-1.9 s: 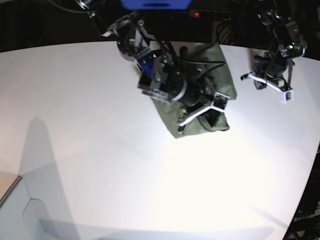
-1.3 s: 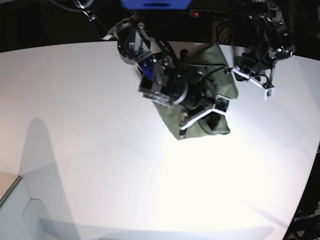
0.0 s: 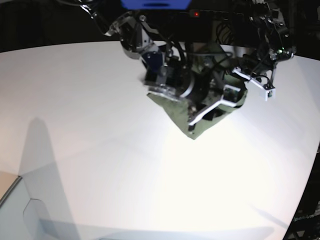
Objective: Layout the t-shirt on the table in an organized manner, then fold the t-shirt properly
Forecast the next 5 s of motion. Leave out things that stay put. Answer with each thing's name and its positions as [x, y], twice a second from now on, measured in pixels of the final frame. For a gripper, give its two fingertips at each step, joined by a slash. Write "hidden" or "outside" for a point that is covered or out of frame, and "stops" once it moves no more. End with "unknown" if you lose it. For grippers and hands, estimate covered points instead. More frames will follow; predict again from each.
robot's left gripper: [239, 79]/[239, 80] [265, 74]/[265, 74] [291, 75]/[291, 75] [300, 85]/[300, 85] [261, 120]/[261, 120] [241, 94]/[241, 94] [240, 95]/[240, 95] [242, 95]/[242, 95] [241, 80]/[232, 85] [239, 70]/[226, 79] [228, 80]/[220, 92]
robot's right gripper: [229, 98]/[225, 114] [209, 104]/[209, 105] [214, 66]/[214, 66] [210, 74]/[210, 75] [194, 86]/[193, 87] [166, 103]/[166, 104] [167, 106]/[166, 107] stops

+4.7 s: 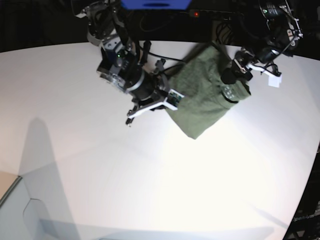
olive green t-shirt: [201, 92] [195, 95] [183, 100] [169, 119] [139, 111] [132, 110] [124, 110] [122, 116] [122, 121] stops
robot's left gripper: [236, 70]/[225, 81] [219, 86]/[211, 94] [205, 99]/[202, 100] [189, 139]/[185, 136] [147, 138]/[148, 133] [119, 136]/[120, 132] [117, 137]/[121, 127] [116, 146]/[120, 135] [113, 156]/[123, 129] [118, 182]/[122, 153] [209, 220]/[192, 196]
robot's right gripper: [167, 107]/[166, 107] [167, 106]/[166, 107] [138, 128]/[137, 129] [82, 131]/[82, 132] [47, 114]/[46, 114] [37, 99]/[36, 99] [36, 100]/[36, 100] [37, 100]/[36, 100] [37, 100]/[36, 100] [39, 100]/[39, 100] [73, 115]/[72, 116]

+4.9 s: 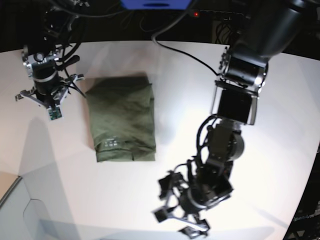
robot's left gripper: [180, 226]/[166, 199] [273, 178]/[252, 158] [292, 161]/[269, 144] [292, 160]/[269, 143] [291, 159]/[268, 142] [288, 152]/[265, 135] [292, 130]/[292, 129] [303, 109]/[303, 109] [302, 110]/[302, 110] [246, 50]/[246, 50] [226, 18]/[226, 18]
robot's right gripper: [59, 110]/[59, 111] [111, 117]/[110, 118] [133, 94]/[132, 94] [116, 118]/[116, 119] [105, 102]/[105, 102] [76, 121]/[76, 121] [72, 101]/[71, 101] [81, 90]/[81, 90] [80, 90]/[80, 90] [22, 58]/[21, 58] [31, 21]/[31, 21]

